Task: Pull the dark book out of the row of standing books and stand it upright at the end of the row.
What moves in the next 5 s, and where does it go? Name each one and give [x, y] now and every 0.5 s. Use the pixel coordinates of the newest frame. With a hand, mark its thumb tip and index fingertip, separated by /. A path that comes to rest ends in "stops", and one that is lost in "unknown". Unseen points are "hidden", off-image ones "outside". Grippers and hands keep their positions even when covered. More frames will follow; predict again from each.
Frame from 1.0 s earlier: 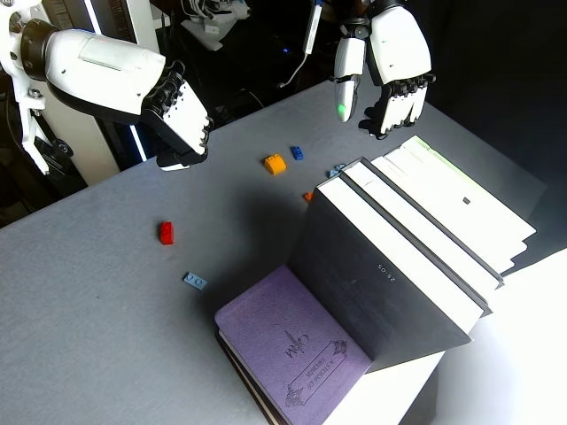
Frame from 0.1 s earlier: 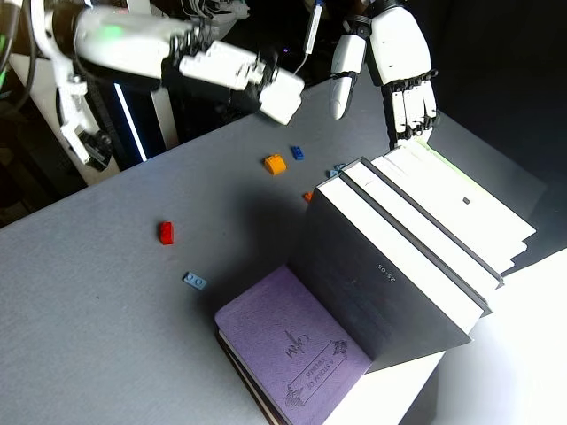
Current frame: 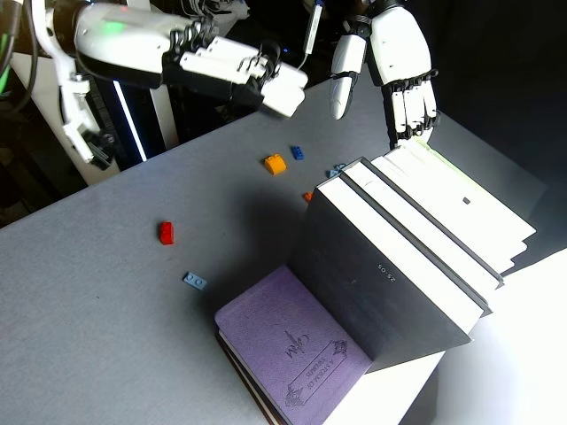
dark hardcover book: [383, 260] [383, 260] [383, 260] [383, 260] [380, 256] [365, 232] [351, 211] [344, 202] [343, 200] [330, 188] [305, 174]
left robot hand: [213, 90]/[285, 110] [252, 80]/[321, 120] [292, 93]/[363, 151] [300, 110]/[365, 163] [300, 120]/[361, 169] [271, 103]/[330, 148] [246, 83]/[303, 125] [233, 54]/[287, 97] [241, 69]/[297, 118] [232, 78]/[283, 120] [204, 89]/[251, 120]

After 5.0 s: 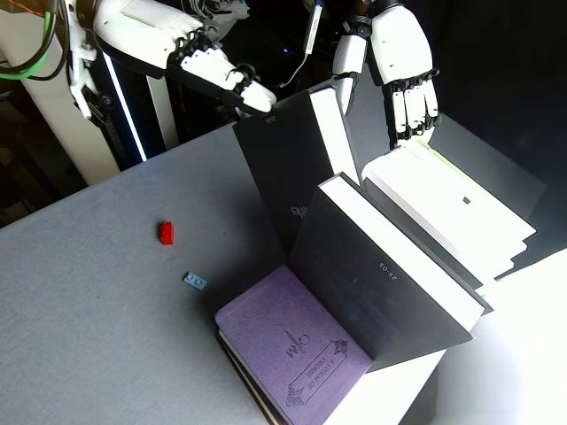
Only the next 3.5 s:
dark hardcover book: [305, 174] [300, 177] [296, 180] [284, 189] [277, 198] stops
left robot hand: [204, 89]/[251, 120] [197, 104]/[244, 137] [190, 120]/[237, 154] [184, 137]/[230, 171] [170, 133]/[215, 159] [162, 158]/[200, 184] [154, 183]/[184, 208] [146, 208]/[168, 232]
right robot hand: [339, 118]/[396, 147] [339, 118]/[396, 147] [339, 118]/[396, 147] [339, 118]/[395, 148] [339, 119]/[394, 148] [340, 119]/[389, 149] [340, 119]/[384, 151] [340, 119]/[378, 152]

